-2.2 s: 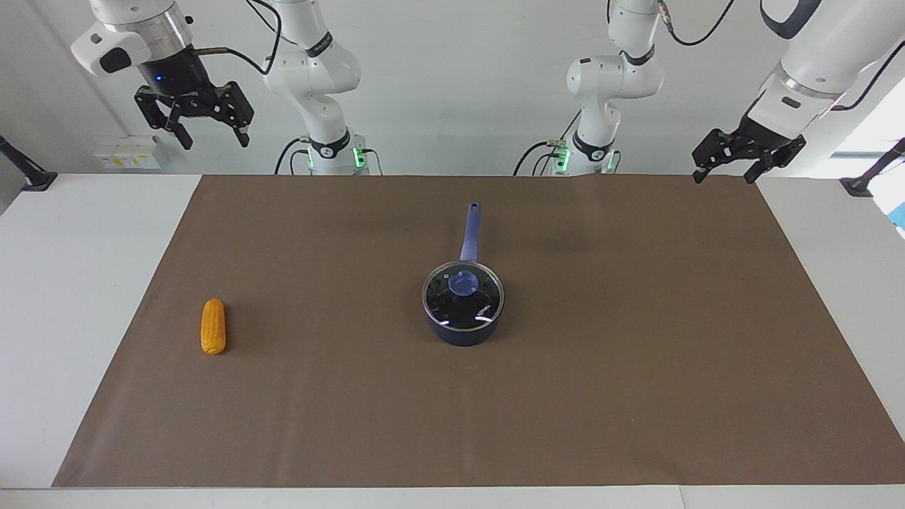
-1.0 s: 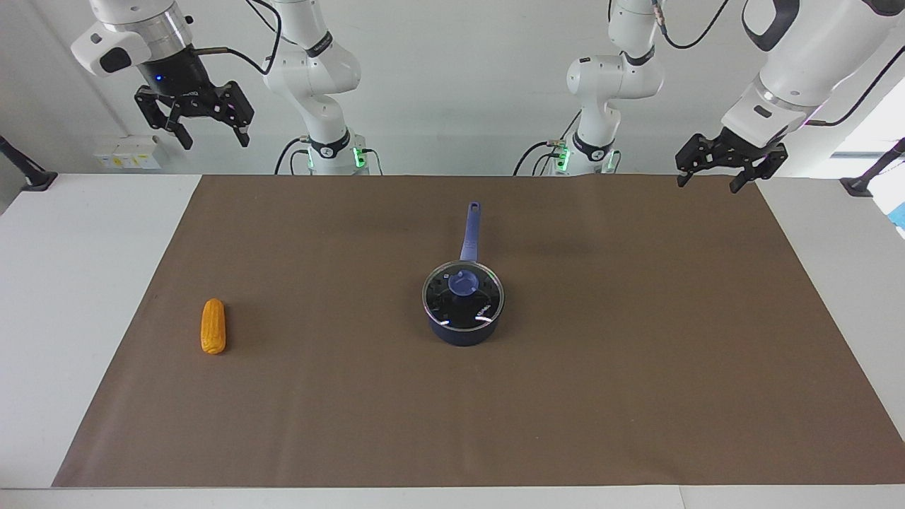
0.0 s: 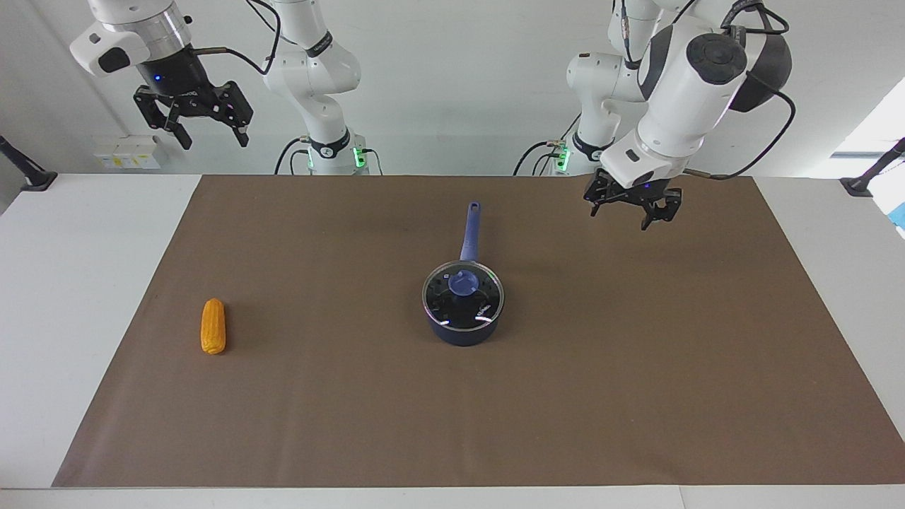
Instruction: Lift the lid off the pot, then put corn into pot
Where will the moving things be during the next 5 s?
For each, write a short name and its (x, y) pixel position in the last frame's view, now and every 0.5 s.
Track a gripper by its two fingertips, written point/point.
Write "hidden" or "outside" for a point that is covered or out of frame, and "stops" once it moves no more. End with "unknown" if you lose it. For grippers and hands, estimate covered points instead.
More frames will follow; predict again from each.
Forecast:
yellow corn cob: (213, 327) (213, 327) (213, 327) (213, 327) (213, 327) (213, 327) (212, 329) (225, 330) (263, 323) (322, 308) (387, 296)
glass lid with blue knob: (462, 294) (462, 294) (462, 294) (462, 294) (462, 294) (462, 294) (462, 294) (464, 294) (479, 295) (537, 300) (604, 300)
robot's left gripper: (595, 214)/(641, 226) (547, 240)/(592, 249) (513, 261)/(556, 266) (471, 261)/(514, 263) (457, 281)/(499, 281) (445, 290)/(487, 289) (443, 286)/(484, 286) (449, 287)/(478, 287) (457, 284)/(486, 283) (519, 287)/(550, 287) (599, 292)/(632, 296)
robot's right gripper: (190, 145)/(243, 143) (190, 161)/(242, 159) (195, 242)/(244, 241) (184, 316)/(233, 311) (185, 340)/(228, 331) (193, 340)/(235, 330) (209, 341)/(226, 335) (211, 344)/(229, 340) (259, 334)/(279, 331) (318, 320)/(337, 318) (372, 286)/(391, 286)

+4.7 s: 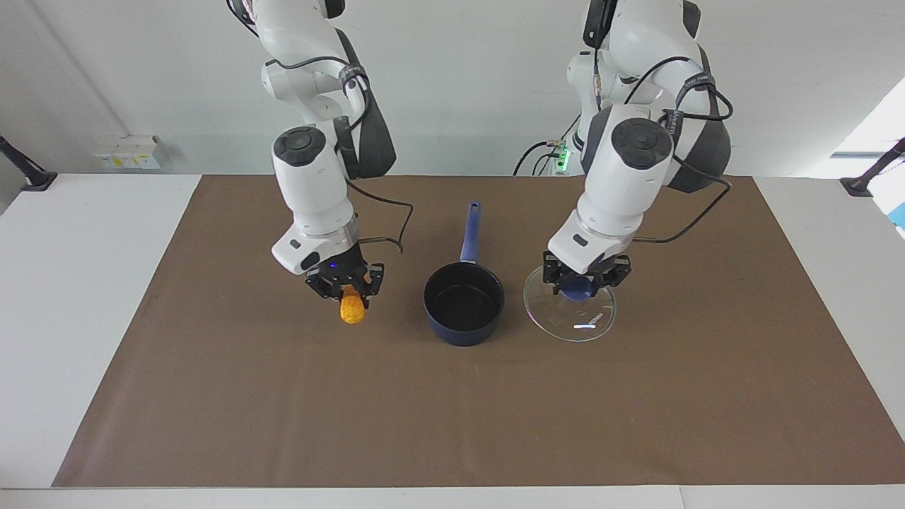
yellow corn cob: (352, 301) (412, 292) (451, 298) (465, 307) stops
glass lid with blue knob: (570, 303) (629, 298) (674, 291) (695, 287) (692, 287) (685, 291) stops
robot's left gripper: (556, 290)/(588, 292) (625, 289)/(658, 295) (672, 280)/(703, 288) (692, 272)/(722, 280) (686, 278)/(715, 284) (677, 284)/(703, 290) (675, 283)/(715, 292) (680, 287)/(722, 295) (674, 269)/(719, 274) (697, 241)/(744, 244) (703, 208)/(750, 209)
robot's right gripper: (345, 308)/(364, 307) (405, 285)/(423, 286) (452, 303)/(469, 304) (458, 315)/(475, 316) (457, 313)/(474, 313) (457, 313)/(473, 313) (455, 314)/(472, 314) (448, 307)/(486, 306) (430, 295)/(475, 294) (332, 280)/(384, 277) (292, 217)/(345, 214)

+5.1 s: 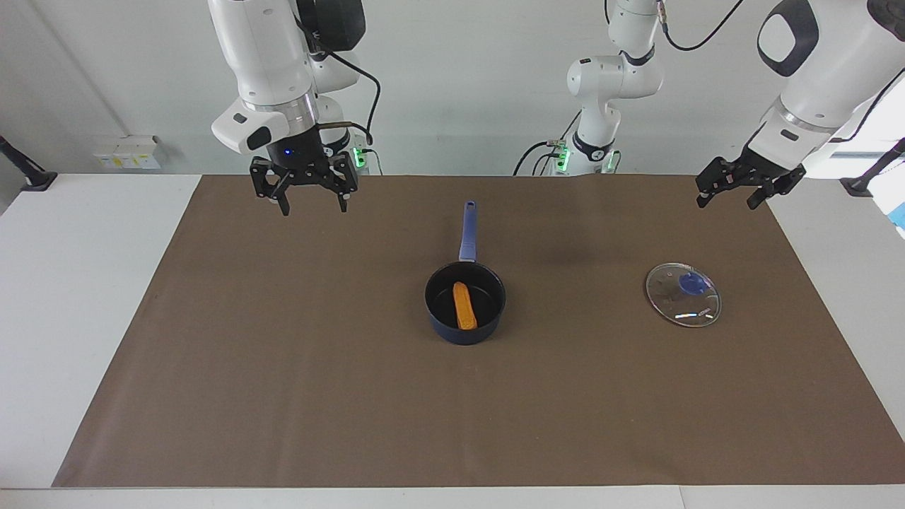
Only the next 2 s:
robot's left gripper: (703, 203)/(750, 204) (704, 189)/(752, 190) (704, 178)/(752, 180) stops
robot's right gripper: (288, 211)/(341, 209) (241, 207)/(293, 207) (192, 178)/(245, 178) (198, 161)/(252, 161) (202, 156)/(256, 152)

